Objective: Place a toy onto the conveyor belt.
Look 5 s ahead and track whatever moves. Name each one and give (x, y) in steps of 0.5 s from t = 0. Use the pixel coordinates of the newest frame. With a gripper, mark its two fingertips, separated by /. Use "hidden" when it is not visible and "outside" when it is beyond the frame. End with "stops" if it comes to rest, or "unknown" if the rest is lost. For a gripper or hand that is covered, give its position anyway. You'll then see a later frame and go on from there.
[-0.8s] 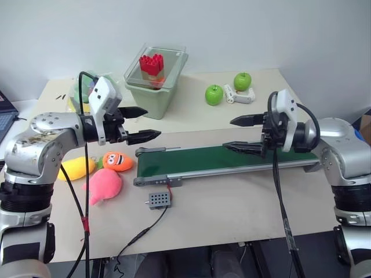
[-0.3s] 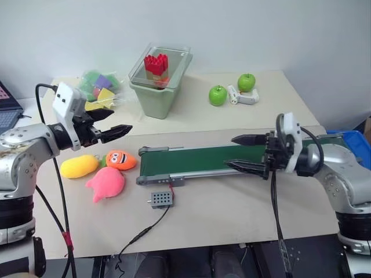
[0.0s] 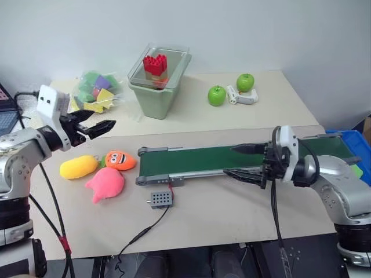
yellow plush bee toy: (79, 166) (79, 166) (79, 166) (79, 166) (80, 165) (80, 165) (108, 138) (136, 111) (154, 119) (162, 144) (171, 154)
left gripper: (94, 112)/(116, 122) (74, 146)/(79, 146) (48, 186)/(56, 203) (53, 179)/(61, 189) (58, 171)/(66, 175) (57, 165)/(70, 163) (90, 137)/(105, 138) (124, 108)/(140, 113) (143, 116)/(161, 123) (155, 140)/(169, 150) (155, 147)/(166, 162)
right gripper: (230, 149)/(223, 171) (228, 147)/(221, 170) (230, 142)/(226, 166) (237, 141)/(231, 164) (243, 140)/(235, 163) (249, 138)/(239, 162) (249, 139)/(239, 162) (250, 139)/(239, 162) (250, 141)/(241, 164) stops

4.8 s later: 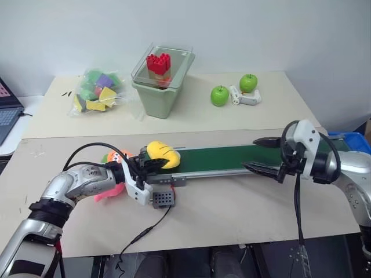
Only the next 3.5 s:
yellow plush bee toy: (163, 155) (181, 154) (206, 152) (235, 149) (265, 147) (288, 145) hidden (340, 138)
left gripper: (158, 149)/(170, 160) (151, 145)/(159, 163) (143, 141)/(151, 168) (141, 142)/(149, 166) (139, 142)/(147, 163) (143, 133)/(150, 156) (149, 105)/(160, 131) (154, 103)/(165, 129)
right gripper: (252, 142)/(242, 164) (253, 142)/(242, 164) (254, 142)/(243, 164) (254, 140)/(244, 162) (254, 138)/(244, 160) (255, 134)/(246, 157) (255, 131)/(245, 154) (256, 129)/(245, 152)

